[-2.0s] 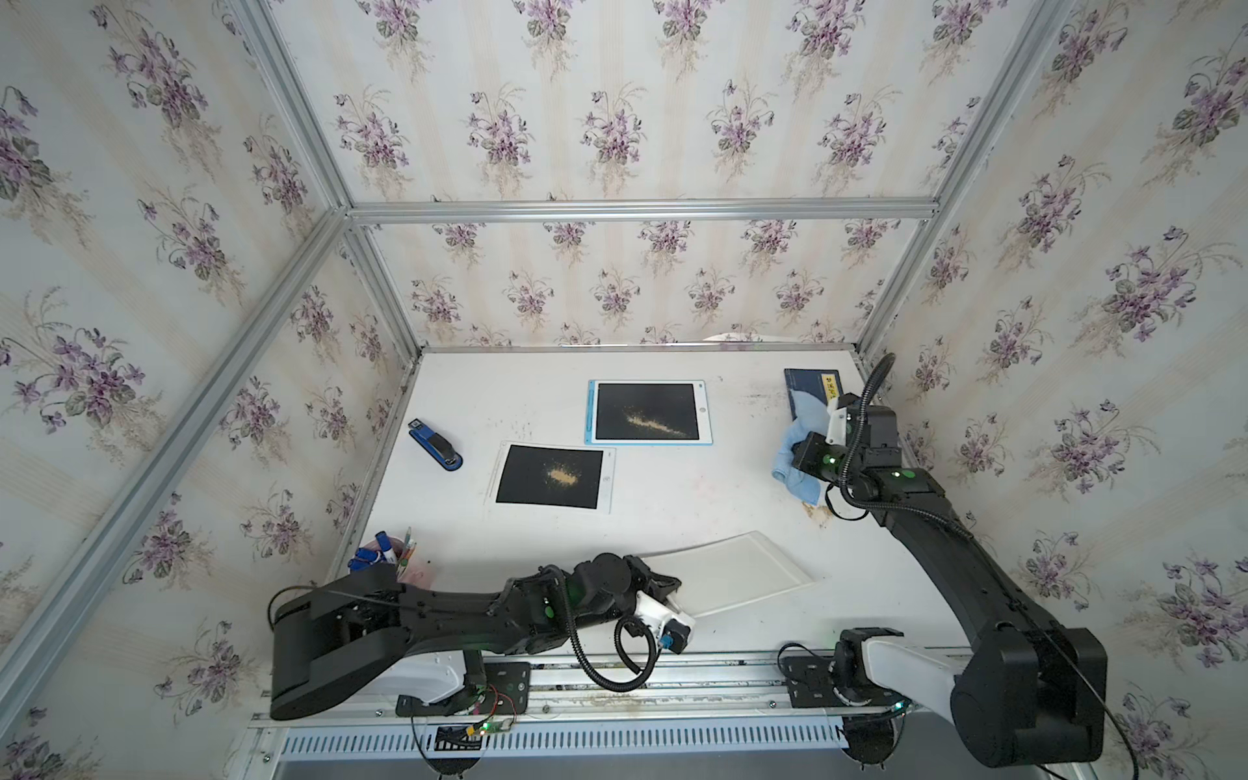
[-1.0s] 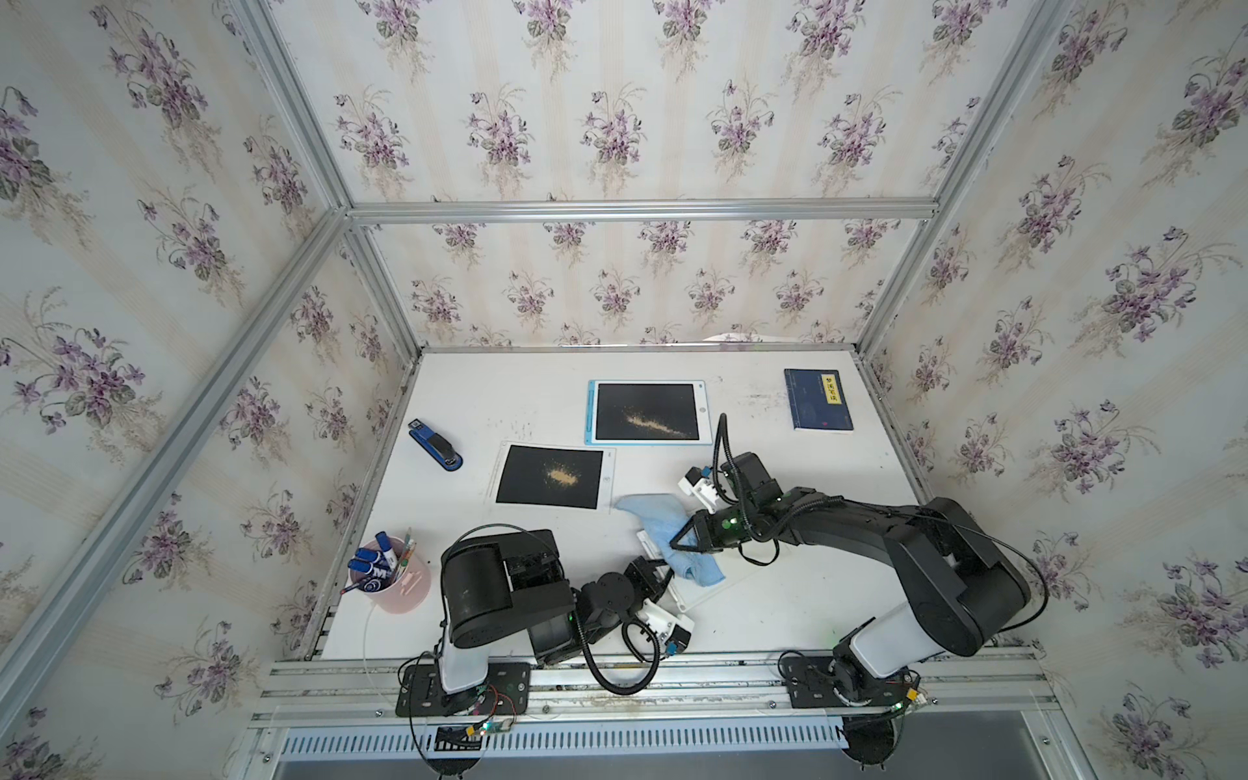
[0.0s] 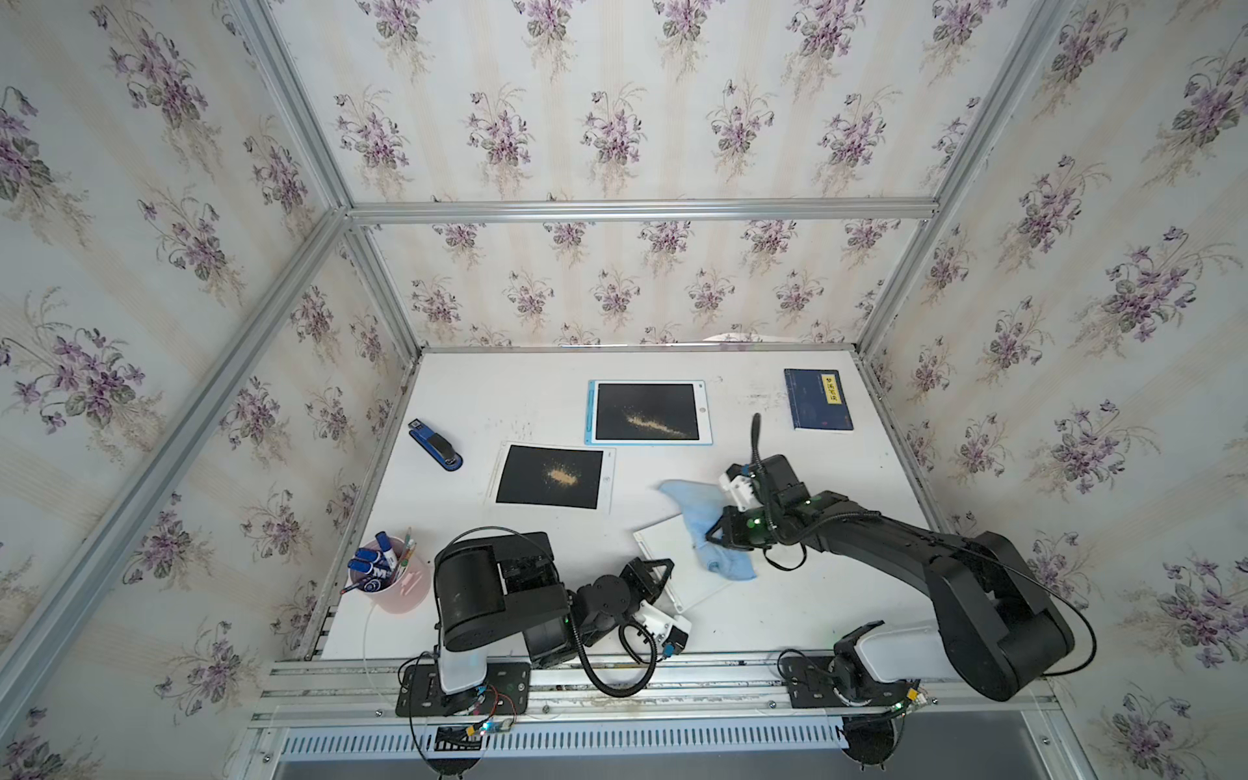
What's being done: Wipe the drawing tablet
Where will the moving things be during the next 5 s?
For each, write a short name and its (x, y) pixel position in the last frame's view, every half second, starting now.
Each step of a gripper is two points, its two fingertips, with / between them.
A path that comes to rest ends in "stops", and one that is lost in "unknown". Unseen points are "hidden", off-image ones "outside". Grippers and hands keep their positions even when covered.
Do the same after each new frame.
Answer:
light blue cloth: (710, 526) (735, 505) (690, 567) (707, 557) (740, 534) (734, 512) (682, 511) (693, 510) (741, 494) stops
robot's right gripper: (708, 537)/(710, 538) (725, 510)/(727, 510) (678, 591)/(680, 591) (699, 568)/(701, 568) (733, 548)/(735, 548) (768, 519)/(770, 519) (649, 524)/(651, 524) (706, 511)/(708, 511) (732, 501)/(734, 502) (722, 481)/(725, 481) (760, 504)/(762, 505)

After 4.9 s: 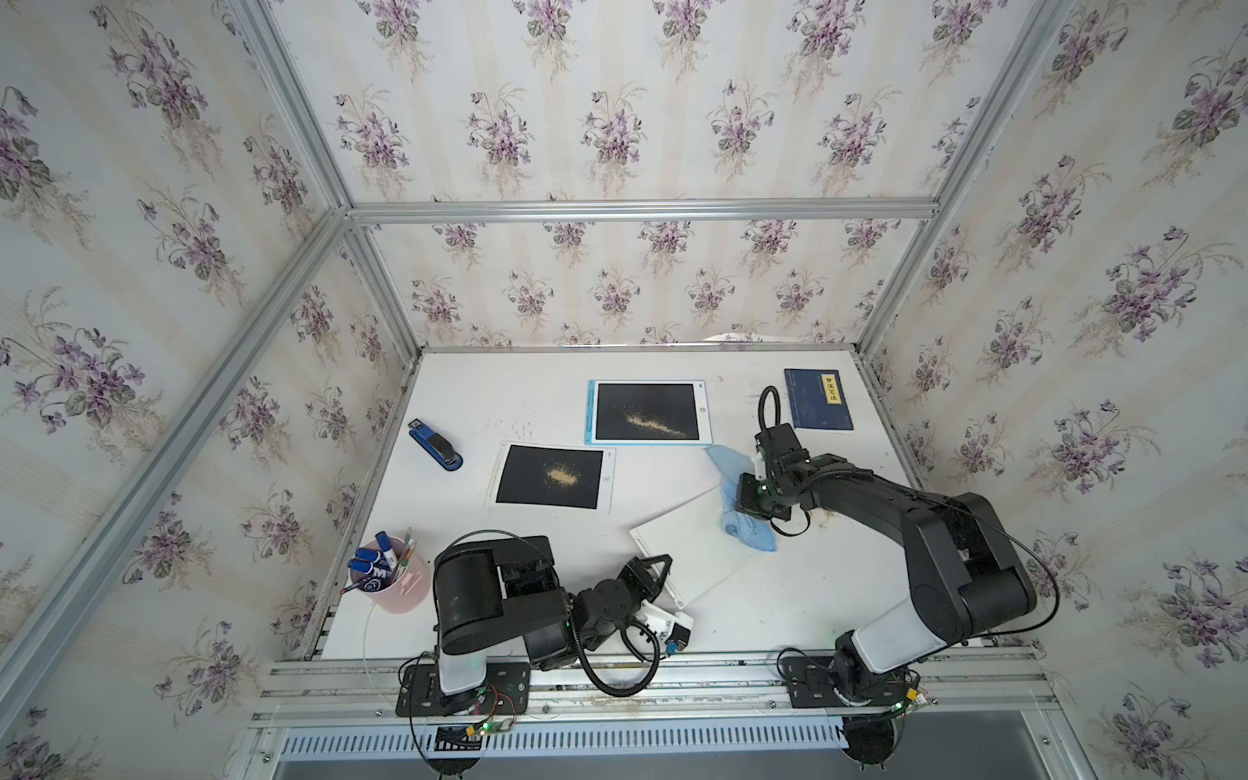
white-framed drawing tablet: (704, 544) (704, 544) (703, 544) (702, 542) (702, 537) (702, 528) (698, 513) (697, 512) (697, 530) stops
light blue cloth: (741, 497) (757, 519) (770, 537) (692, 521) (693, 507) (773, 497) (796, 478) (812, 467) (796, 480) (745, 529) (736, 555)
robot's left gripper: (670, 558)/(668, 560) (670, 558)/(669, 559) (671, 558)/(669, 560) (670, 558)/(669, 559) (669, 558)/(668, 560) (676, 539)/(675, 541) (679, 502)/(679, 506) (672, 481)/(673, 483) (668, 501)/(675, 508) (677, 469)/(677, 469) (655, 468)/(664, 470)
robot's right gripper: (741, 507)/(743, 507) (736, 518)/(738, 519) (775, 528)/(777, 529) (672, 513)/(674, 513) (687, 511)/(689, 511) (767, 486)/(769, 487) (794, 468)/(797, 469) (814, 465)/(817, 466) (799, 471)/(801, 471) (730, 532)/(732, 533) (731, 576)/(733, 576)

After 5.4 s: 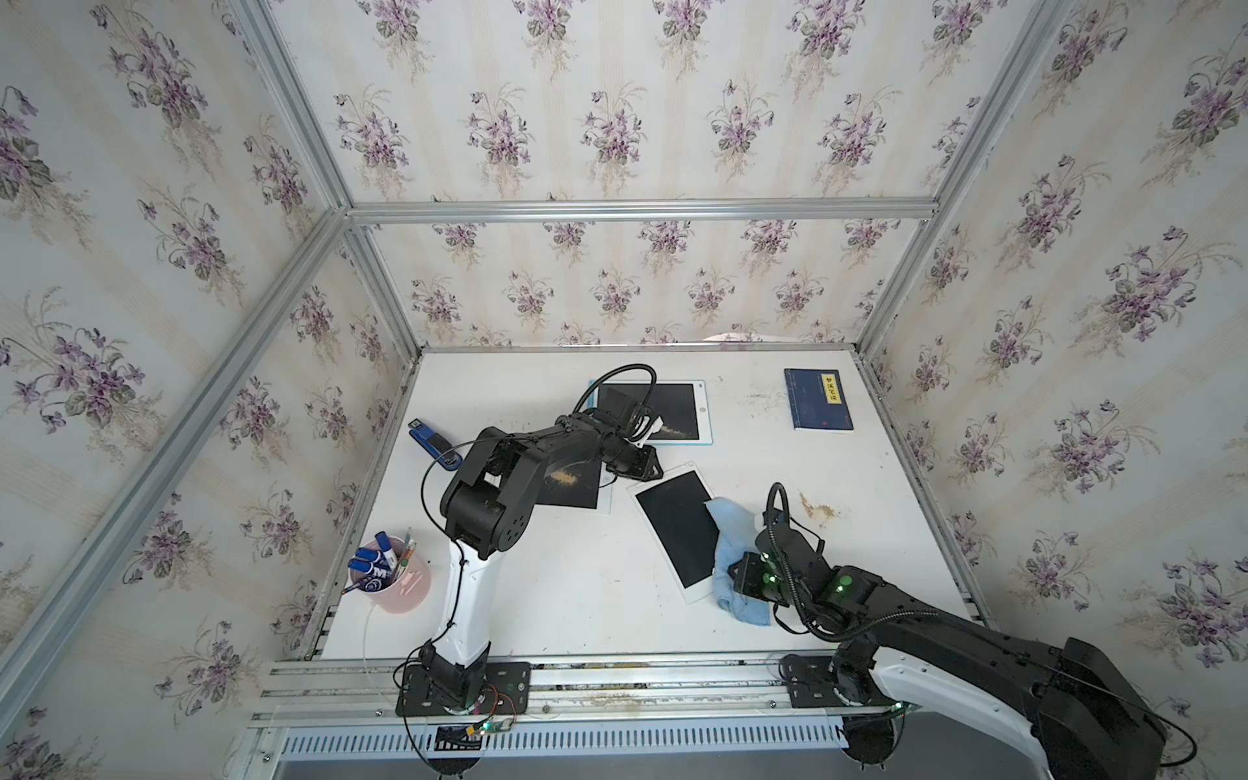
white-framed drawing tablet: (692, 530) (706, 564) (706, 564) (706, 564) (706, 564) (702, 562) (701, 555) (701, 540) stops
light blue cloth: (739, 562) (759, 546) (743, 525) (731, 460) (747, 571) (741, 589) (729, 549) (720, 514) (699, 505) (671, 504) (677, 513)
robot's left gripper: (655, 474)/(663, 475) (648, 518)/(656, 520) (637, 551)/(645, 553) (636, 545)/(644, 548) (643, 514)/(651, 516) (646, 519)/(653, 520) (642, 532)/(647, 533) (629, 554)/(635, 555) (628, 529)/(636, 532) (639, 529)/(641, 530) (634, 527)/(647, 530)
robot's right gripper: (732, 569)/(734, 570) (751, 550)/(753, 551) (737, 529)/(739, 529) (724, 463)/(726, 464) (738, 576)/(740, 576) (738, 605)/(740, 606) (732, 565)/(733, 566) (703, 519)/(705, 519) (713, 495)/(715, 496) (646, 531)/(647, 531) (662, 525)/(664, 525)

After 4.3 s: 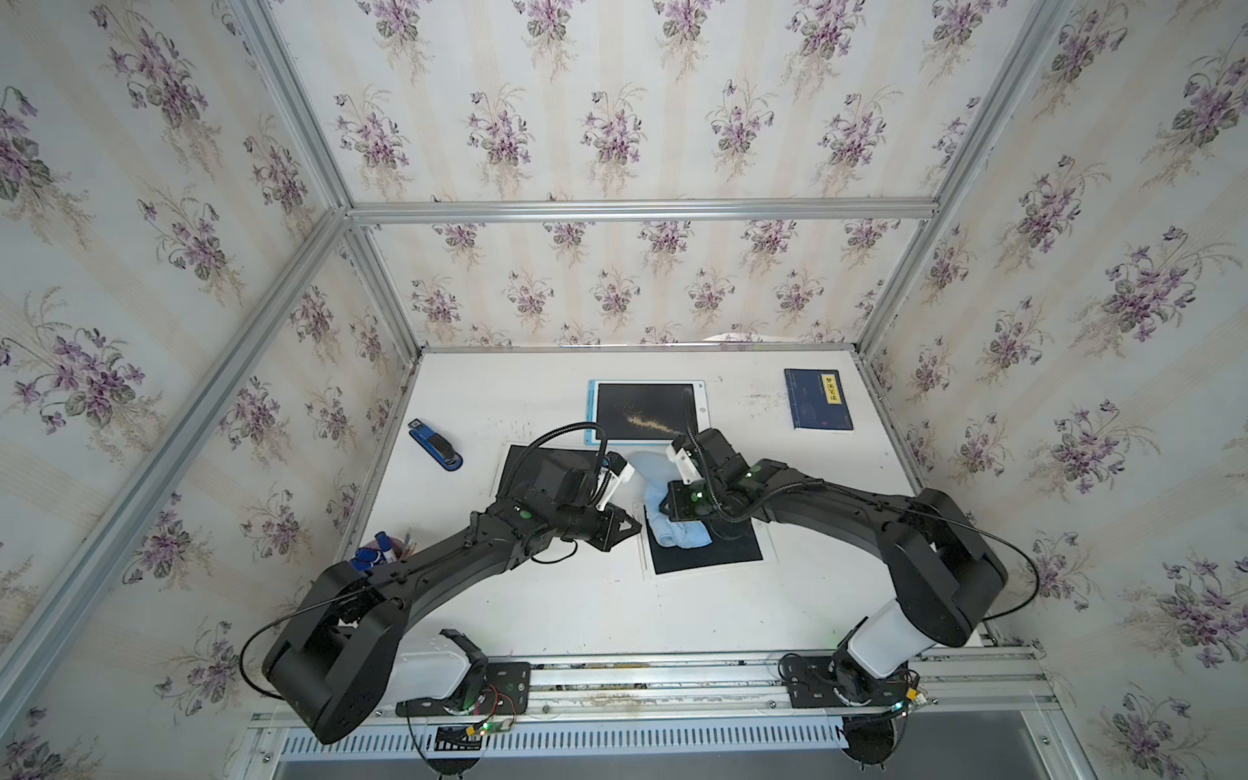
white-framed drawing tablet: (704, 534) (705, 534) (706, 534) (706, 534) (721, 528) (728, 527) (732, 526) (735, 528) (734, 527) (727, 527) (713, 529)
light blue cloth: (669, 501) (675, 509) (684, 515) (673, 525) (735, 501) (732, 506) (728, 514) (712, 532) (751, 524) (796, 523) (849, 534)
robot's left gripper: (640, 527)/(641, 527) (632, 527)/(646, 532) (639, 531)/(652, 535) (635, 533)/(645, 537) (635, 535)/(645, 539) (636, 530)/(650, 536) (654, 514)/(669, 520) (660, 517)/(672, 525) (657, 522)/(670, 529) (656, 520)/(668, 527) (645, 516)/(657, 523)
robot's right gripper: (663, 507)/(664, 507) (655, 532)/(656, 532) (675, 522)/(677, 523) (656, 534)/(657, 535) (730, 510)/(732, 510) (726, 506)/(727, 506) (718, 519)/(720, 519) (693, 538)/(695, 539) (716, 535)/(717, 536) (777, 519)/(779, 520) (860, 490)/(862, 492)

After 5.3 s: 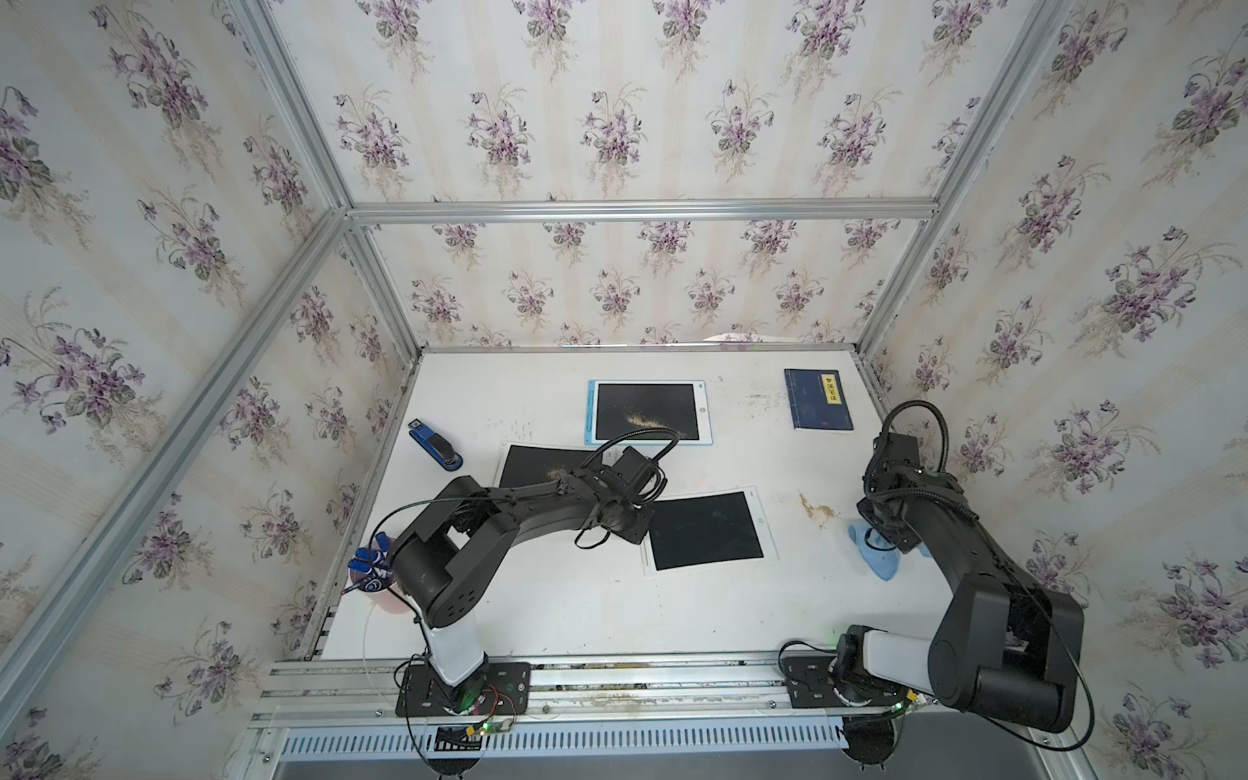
white-framed drawing tablet: (704, 530) (699, 533) (696, 534) (695, 534) (689, 533) (679, 533) (681, 528) (682, 503) (670, 477) (661, 463) (665, 460)
robot's left gripper: (629, 522)/(643, 529) (628, 513)/(666, 529) (636, 520)/(664, 514) (622, 548)/(650, 538) (634, 557)/(657, 539) (625, 548)/(640, 538) (627, 536)/(630, 535) (637, 505)/(638, 505) (606, 472)/(607, 473) stops
robot's right gripper: (893, 528)/(895, 531) (886, 498)/(917, 531) (748, 506)/(772, 515) (740, 515)/(765, 524) (733, 506)/(753, 514) (723, 514)/(740, 522) (725, 513)/(742, 521) (734, 499)/(751, 506) (774, 456)/(789, 460) (758, 466)/(756, 463) (746, 458)/(745, 456)

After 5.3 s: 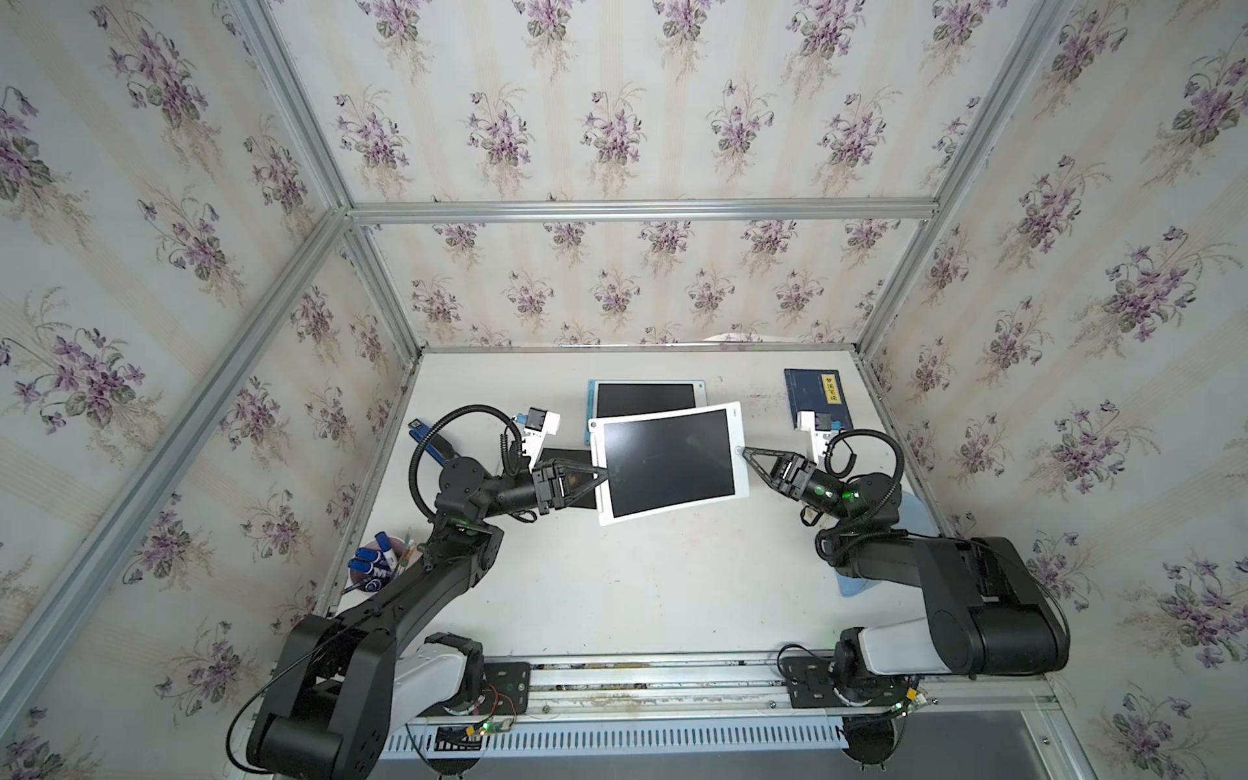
white-framed drawing tablet: (669, 462) (669, 462) (669, 462) (667, 460) (667, 460) (667, 460) (665, 464) (665, 464) (673, 442) (659, 404) (589, 369)
robot's left gripper: (607, 472)/(608, 473) (610, 473)/(610, 474) (608, 471)/(609, 472) (607, 471)/(608, 472) (607, 472)/(607, 473) (607, 474)/(607, 474) (607, 476)/(608, 476) (607, 476)/(608, 477) (602, 466)/(610, 472) (559, 470)/(592, 462) (551, 474)/(586, 468)
robot's right gripper: (745, 451)/(742, 451) (737, 452)/(734, 454) (737, 453)/(736, 453) (736, 448)/(736, 448) (736, 447)/(735, 448) (735, 447)/(734, 448) (735, 449)/(734, 450) (735, 447)/(734, 448) (743, 440)/(742, 440) (730, 383)/(730, 384) (623, 346)/(624, 347)

